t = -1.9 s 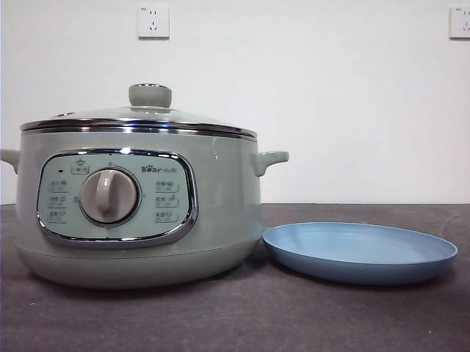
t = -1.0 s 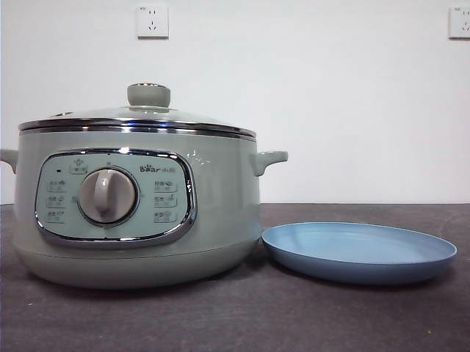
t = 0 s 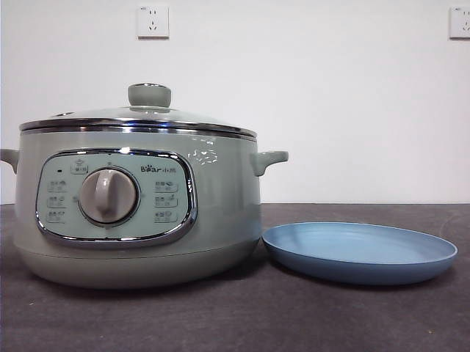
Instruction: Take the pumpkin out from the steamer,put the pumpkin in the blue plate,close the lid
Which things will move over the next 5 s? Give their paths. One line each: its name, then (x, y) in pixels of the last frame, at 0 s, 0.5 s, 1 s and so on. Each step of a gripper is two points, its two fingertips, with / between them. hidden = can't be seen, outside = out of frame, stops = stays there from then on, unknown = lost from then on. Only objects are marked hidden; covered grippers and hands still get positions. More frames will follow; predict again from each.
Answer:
glass steamer lid with knob: (139, 115) (139, 115) (139, 115) (139, 115) (139, 115) (139, 115) (138, 110) (133, 87) (92, 33) hidden hidden
left gripper: outside outside outside (65, 18)/(103, 0) (117, 65)/(163, 43) (129, 108)/(177, 100) (133, 101)/(170, 98) (125, 72)/(164, 70) outside outside outside
right gripper: outside outside outside outside outside outside outside outside (323, 0)/(364, 40) (240, 0)/(292, 42) (132, 65)/(202, 96)

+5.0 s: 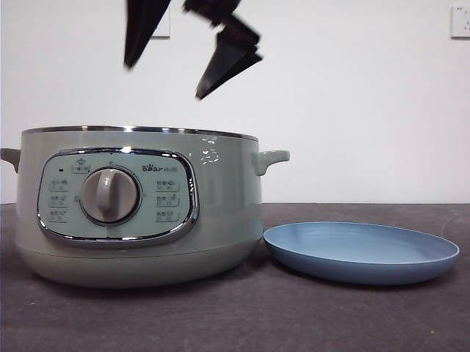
glass steamer lid with knob: hidden hidden hidden hidden hidden hidden hidden hidden (118, 46) (138, 99) (140, 113)
small orange pumpkin: hidden hidden (200, 75) (362, 42) (391, 121) (362, 230) stops
left gripper: outside outside outside outside outside outside outside outside outside (134, 84)/(172, 81) (136, 104)/(173, 101)
right gripper: (128, 68)/(198, 98) (119, 173)/(186, 186) (155, 99)/(223, 103) (324, 47)/(398, 38) (353, 125)/(427, 117) (326, 234)/(393, 226) (324, 231)/(397, 227) (344, 94)/(417, 109) (356, 12)/(429, 40) outside outside

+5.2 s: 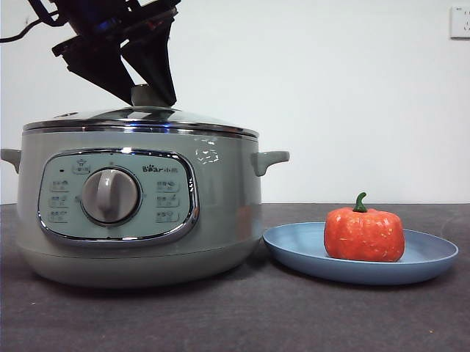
left gripper: (137, 107)/(173, 104) (114, 71)/(146, 63) (45, 27)/(61, 20) (19, 16)/(26, 9) (5, 37)/(14, 31) outside outside outside outside outside outside
right gripper: outside outside outside outside (369, 0)/(419, 27) (375, 0)/(422, 34) (377, 0)/(424, 36) (377, 0)/(424, 36) (378, 0)/(425, 37) (378, 0)/(425, 37) outside

